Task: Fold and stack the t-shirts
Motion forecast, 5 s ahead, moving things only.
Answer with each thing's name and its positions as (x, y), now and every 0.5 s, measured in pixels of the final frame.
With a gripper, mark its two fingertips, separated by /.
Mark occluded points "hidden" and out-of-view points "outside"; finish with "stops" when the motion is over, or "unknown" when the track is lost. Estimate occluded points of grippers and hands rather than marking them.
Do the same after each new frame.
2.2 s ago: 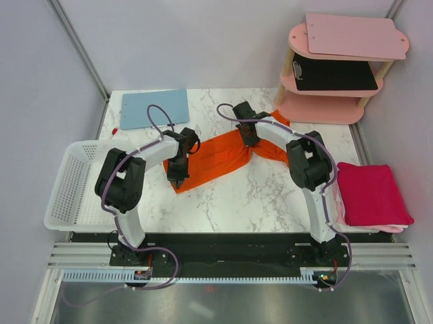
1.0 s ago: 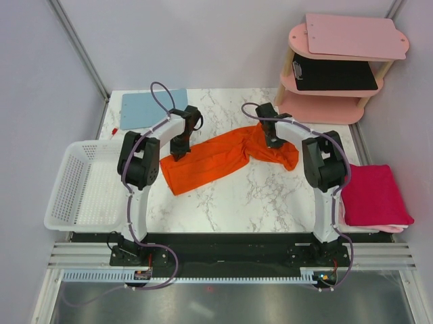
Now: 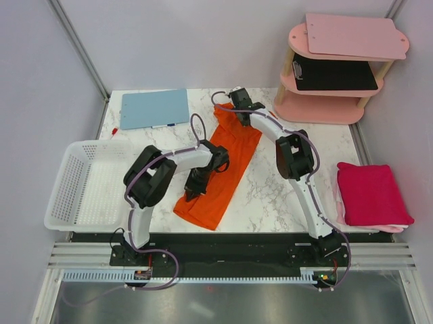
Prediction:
orange t-shirt: (220, 167) (223, 169) (223, 168) (223, 167) (223, 167) (227, 167) stops
robot's left gripper: (188, 200)/(188, 200) (209, 206)/(209, 206) (205, 184)/(205, 184) (196, 181)/(196, 181) (196, 182)/(196, 182) (190, 182)/(191, 182) (183, 177)/(204, 175) (192, 201)/(211, 197) (205, 207)/(222, 203) (206, 213)/(223, 209) (208, 214)/(225, 209)
robot's right gripper: (250, 120)/(250, 120) (233, 114)/(233, 114) (244, 111)/(244, 111) (238, 182)/(238, 182) (237, 191)/(237, 191) (246, 189)/(246, 189) (239, 179)/(260, 173) (229, 202)/(247, 190) (229, 230)/(244, 216) (234, 227)/(244, 219) (241, 226)/(244, 223)

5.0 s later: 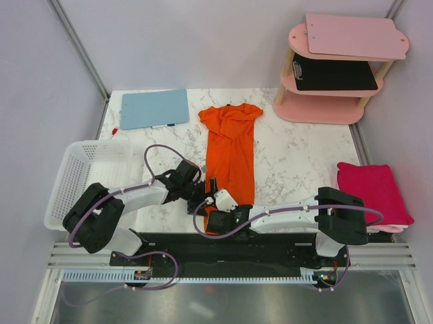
orange t-shirt: (229, 167) (229, 167) (229, 167) (229, 167) (229, 167) (229, 167) (229, 168) (229, 168) (229, 168) (229, 167) (229, 158)
robot's left gripper: (208, 214)/(225, 209) (209, 214)/(226, 208) (209, 213)/(226, 208) (205, 209)/(222, 205) (191, 213)/(211, 209) (193, 218)/(212, 213) (201, 219)/(213, 216) (201, 219)/(213, 217) (203, 220)/(214, 217) (206, 221)/(207, 220) (205, 218)/(205, 218)
robot's right gripper: (240, 225)/(243, 223) (249, 230)/(252, 228) (254, 233)/(258, 230) (245, 224)/(265, 214) (249, 218)/(266, 216) (239, 223)/(252, 225) (245, 235)/(256, 238) (246, 233)/(256, 236) (243, 229)/(253, 232) (244, 229)/(247, 230) (246, 220)/(246, 220)

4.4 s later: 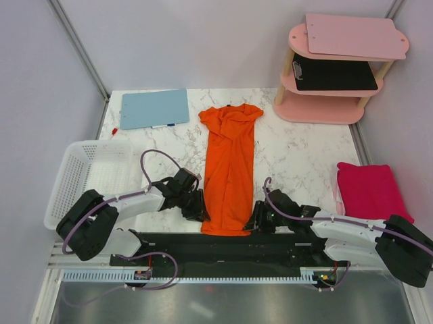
orange t-shirt: (229, 168) (229, 160) (230, 151) (230, 148) (229, 146) (229, 145) (229, 145) (228, 146) (227, 148) (223, 150) (222, 142)
robot's left gripper: (205, 220)/(210, 219) (205, 220)/(205, 220) (215, 188)/(215, 188) (214, 171)/(214, 171) (205, 159)/(221, 154) (195, 160)/(213, 154) (191, 179)/(208, 174) (199, 180)/(204, 178) (200, 187)/(200, 187) (199, 186)/(199, 186) (204, 148)/(204, 148)
robot's right gripper: (243, 229)/(248, 231) (246, 223)/(246, 223) (243, 194)/(243, 194) (254, 174)/(254, 174) (246, 158)/(253, 158) (246, 148)/(265, 151) (244, 175)/(261, 179) (236, 184)/(246, 186) (240, 192)/(240, 192) (238, 194)/(238, 194) (238, 154)/(238, 154)

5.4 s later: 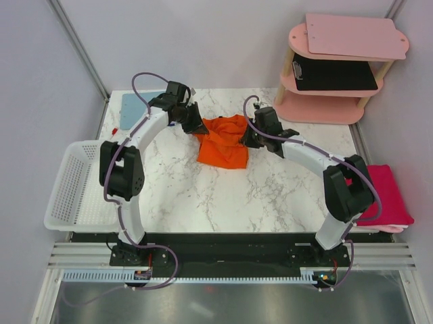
folded crimson t-shirt: (373, 194) (373, 194) (373, 194) (373, 194) (373, 194) (373, 194) (373, 194) (373, 194) (347, 178) (315, 160) (310, 159)
folded light pink t-shirt: (371, 200) (371, 200) (371, 200) (371, 200) (371, 200) (371, 200) (371, 200) (371, 200) (345, 186) (316, 167) (312, 166)
black t-shirt: hidden hidden hidden hidden hidden hidden hidden hidden (356, 194) (342, 176) (341, 176)
robot's left gripper: (208, 132)/(208, 132) (204, 119)/(206, 118) (192, 131)/(207, 121) (202, 158)/(220, 153) (210, 173)/(227, 170) (219, 176)/(235, 174) (227, 182)/(243, 181) (226, 183)/(242, 182) (223, 184)/(240, 183) (220, 185)/(237, 184) (220, 185)/(237, 183)
robot's right gripper: (241, 141)/(241, 141) (237, 124)/(241, 125) (238, 119)/(256, 123) (261, 140)/(283, 141) (303, 161)/(325, 159) (314, 188)/(334, 183) (326, 196)/(347, 193) (346, 200)/(346, 200) (318, 182)/(318, 182) (288, 169)/(288, 169) (275, 151)/(297, 150)

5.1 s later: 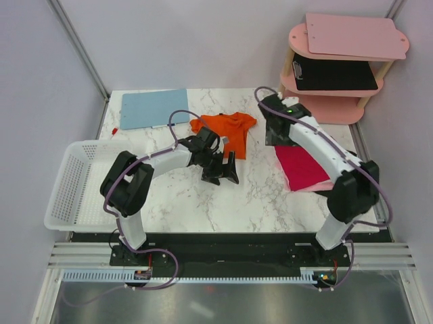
folded crimson t-shirt: (310, 159) (310, 159) (310, 159) (310, 159) (313, 161) (316, 161) (318, 163) stops
robot's left gripper: (220, 184)/(238, 182) (244, 169)/(261, 170) (252, 169)/(269, 168) (267, 164)/(283, 161) (283, 162)/(295, 160) (294, 158)/(294, 158) (304, 157)/(312, 157) (261, 160)/(279, 163) (197, 145)/(217, 140) (207, 138)/(225, 130) (206, 142)/(224, 134)
robot's right gripper: (278, 145)/(301, 146) (327, 171)/(347, 183) (327, 173)/(343, 187) (327, 173)/(342, 188) (333, 182)/(333, 182) (336, 183)/(336, 183) (336, 179)/(340, 183) (328, 158)/(346, 173) (336, 155)/(355, 169) (350, 148)/(371, 161) (337, 159)/(358, 172)

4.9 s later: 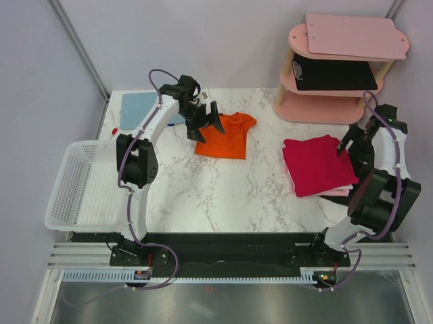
orange t-shirt: (223, 136) (223, 136) (223, 136) (223, 136) (223, 136) (223, 136) (223, 136) (223, 136) (215, 140) (243, 161) (273, 163)
folded crimson t-shirt: (319, 165) (319, 165) (317, 162) (329, 165) (333, 168) stops
robot's left gripper: (206, 142)/(224, 133) (208, 143)/(225, 135) (207, 144)/(225, 136) (208, 149)/(225, 140) (206, 143)/(224, 134) (195, 142)/(213, 134) (189, 147)/(209, 139) (187, 151)/(207, 144) (186, 149)/(206, 142) (187, 149)/(207, 142) (192, 149)/(211, 143)
robot's right gripper: (338, 156)/(359, 169) (331, 166)/(350, 178) (340, 164)/(340, 164) (350, 177)/(350, 177) (343, 156)/(363, 170) (271, 135)/(290, 139) (242, 138)/(259, 142) (229, 126)/(244, 132) (233, 138)/(233, 138) (262, 153)/(262, 153) (284, 144)/(284, 144)

